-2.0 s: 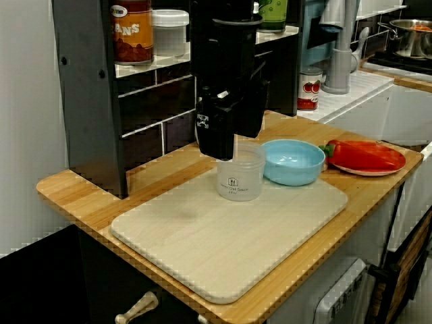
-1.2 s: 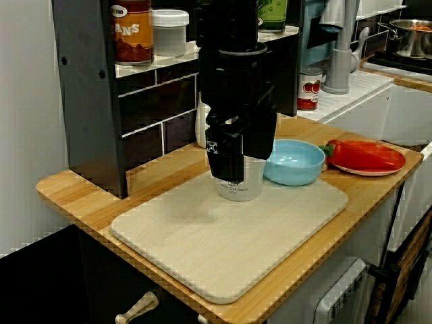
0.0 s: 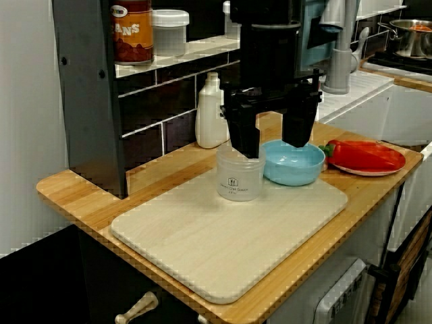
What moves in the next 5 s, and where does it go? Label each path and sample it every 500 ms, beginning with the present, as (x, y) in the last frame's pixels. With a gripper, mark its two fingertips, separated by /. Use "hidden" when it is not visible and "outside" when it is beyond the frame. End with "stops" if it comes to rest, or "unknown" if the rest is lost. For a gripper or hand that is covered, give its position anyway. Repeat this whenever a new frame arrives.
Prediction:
black robot gripper: (248, 155)/(296, 145) (238, 136)/(293, 138) (239, 134)/(292, 140) (243, 137)/(292, 145) (247, 140)/(292, 150) (282, 138)/(323, 151) (322, 131)/(358, 143) (348, 129)/(385, 141) (363, 130)/(402, 140) (357, 130)/(395, 140) (345, 127)/(383, 138)

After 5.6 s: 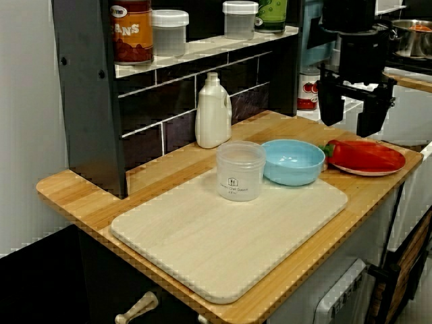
black robot gripper: (331, 124)/(367, 136) (332, 133)/(367, 145) (341, 131)/(375, 143) (353, 125)/(386, 137) (357, 124)/(390, 136) (351, 128)/(382, 140) (345, 132)/(374, 145) (339, 136)/(366, 149) (335, 139)/(362, 153) (335, 147)/(363, 161) (338, 158)/(367, 173)

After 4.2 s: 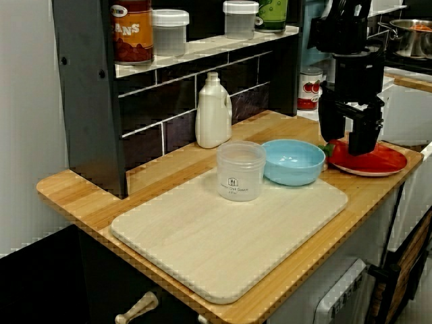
red chili pepper: (358, 155) (358, 156) (358, 155) (356, 150) (354, 144) (354, 134) (350, 119) (339, 103) (327, 87) (314, 98) (302, 108)
black robot gripper: (333, 140)/(360, 154) (336, 151)/(365, 166) (338, 156)/(366, 171) (336, 150)/(363, 164) (335, 145)/(360, 158) (334, 134)/(359, 147) (329, 120)/(355, 132) (317, 105)/(344, 116) (305, 90)/(333, 101) (292, 100)/(319, 111) (280, 110)/(307, 122)

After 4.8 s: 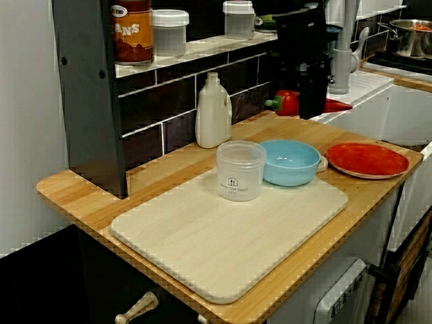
red chili pepper: (306, 104) (295, 114) (290, 124) (291, 135) (290, 139) (288, 142) (287, 144) (289, 145) (291, 146) stops
black robot gripper: (284, 106)/(311, 117) (274, 116)/(300, 128) (268, 126)/(294, 139) (270, 136)/(296, 149) (270, 138)/(298, 152) (270, 139)/(301, 153) (271, 136)/(304, 149) (275, 129)/(306, 138) (279, 122)/(309, 126) (284, 113)/(315, 115) (288, 103)/(323, 103)

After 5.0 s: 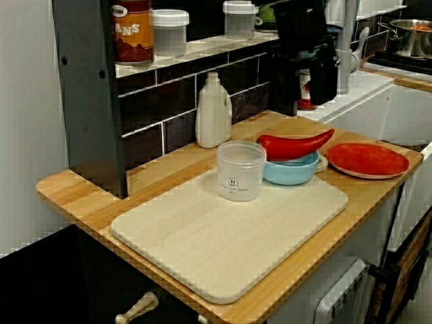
black robot gripper: (288, 103)/(323, 103) (290, 98)/(328, 99) (291, 93)/(333, 95) (284, 91)/(330, 90) (272, 91)/(320, 85) (261, 100)/(312, 90) (259, 103)/(309, 91) (258, 105)/(309, 90) (257, 106)/(309, 90) (258, 110)/(310, 93) (260, 115)/(313, 99)

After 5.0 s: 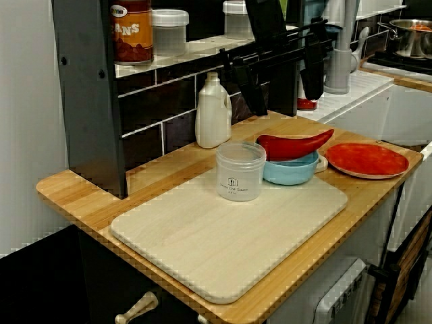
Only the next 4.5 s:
black robot gripper: (260, 115)/(313, 99) (257, 121)/(311, 106) (254, 125)/(309, 111) (252, 129)/(307, 114) (250, 132)/(306, 117) (255, 132)/(309, 118) (261, 132)/(312, 119) (265, 132)/(314, 119) stops

